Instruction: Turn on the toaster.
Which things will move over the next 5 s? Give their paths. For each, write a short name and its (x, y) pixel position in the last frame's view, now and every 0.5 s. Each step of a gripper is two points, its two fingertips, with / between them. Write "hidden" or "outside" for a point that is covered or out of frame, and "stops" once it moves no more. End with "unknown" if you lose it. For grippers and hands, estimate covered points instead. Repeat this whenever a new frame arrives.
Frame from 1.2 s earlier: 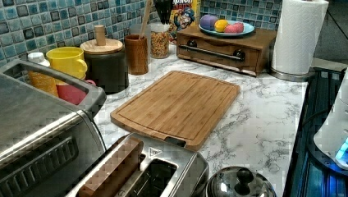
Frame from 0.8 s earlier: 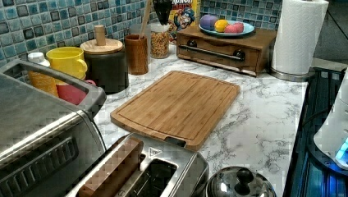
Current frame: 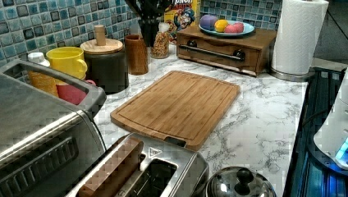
brown toy bread slice: (113, 171) (113, 171) (113, 171) (113, 171) (113, 171) (113, 173) (113, 177) (113, 181) (113, 184) stops
black robot gripper: (151, 47)/(148, 46) (149, 74)/(147, 73) (154, 96)/(151, 96) (166, 117)/(163, 117) (179, 134)/(176, 135) (184, 145)/(181, 147) (184, 156)/(181, 157) (183, 166)/(180, 167) (183, 172)/(180, 173) stops

